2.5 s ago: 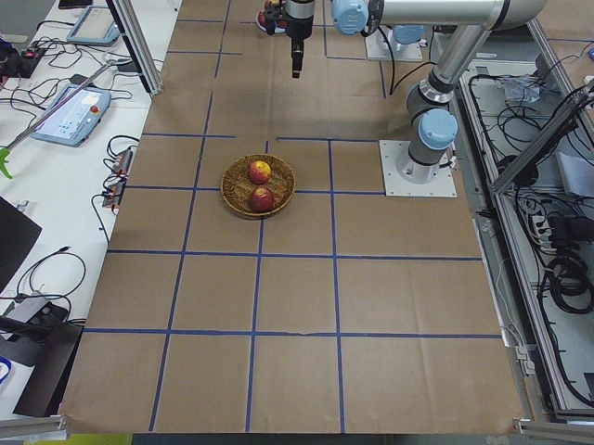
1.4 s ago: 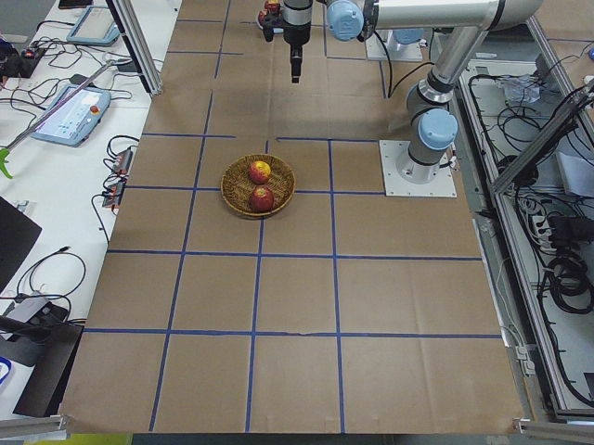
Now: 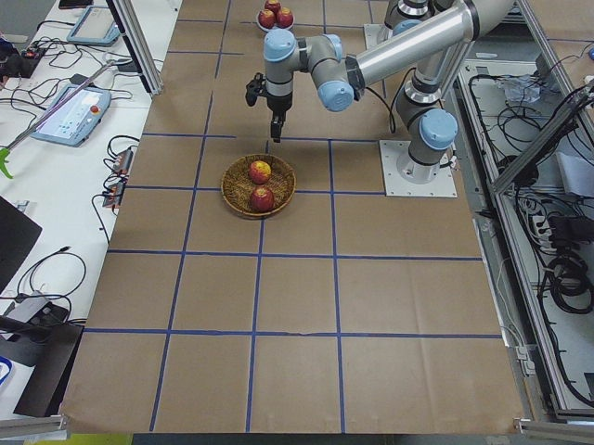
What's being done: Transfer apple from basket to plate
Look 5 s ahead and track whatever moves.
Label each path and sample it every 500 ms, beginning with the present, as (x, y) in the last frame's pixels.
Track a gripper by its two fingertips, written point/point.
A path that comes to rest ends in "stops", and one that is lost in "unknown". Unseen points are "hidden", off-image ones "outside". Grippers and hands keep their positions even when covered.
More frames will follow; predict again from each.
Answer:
red-yellow apple: (260, 172) (260, 172) (260, 172) (260, 172) (260, 160) (259, 148) (261, 131) (268, 100) (271, 83) stops
right gripper: (277, 142)/(276, 131) (269, 155)/(270, 143) (261, 168)/(265, 155) (254, 180)/(259, 167) (254, 169)/(259, 156) (254, 156)/(259, 145) (257, 140)/(260, 129) (269, 108)/(268, 98) (273, 90)/(270, 81) stops

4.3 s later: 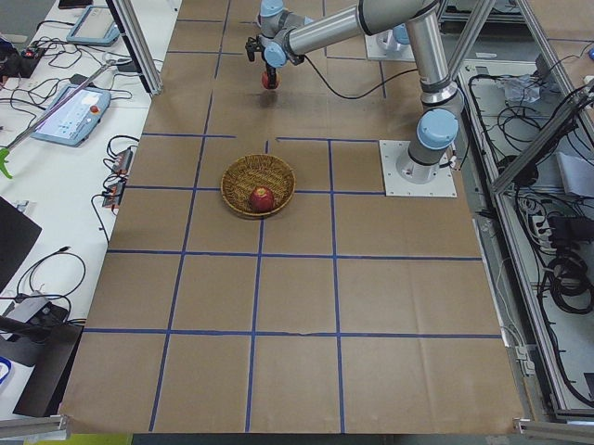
right gripper: (272, 86)/(269, 78) (272, 89)/(269, 80) (271, 91)/(269, 81) (272, 91)/(270, 81) (274, 82)/(274, 72) (277, 73)/(277, 64) (279, 74)/(279, 65) (279, 80)/(279, 70) stops

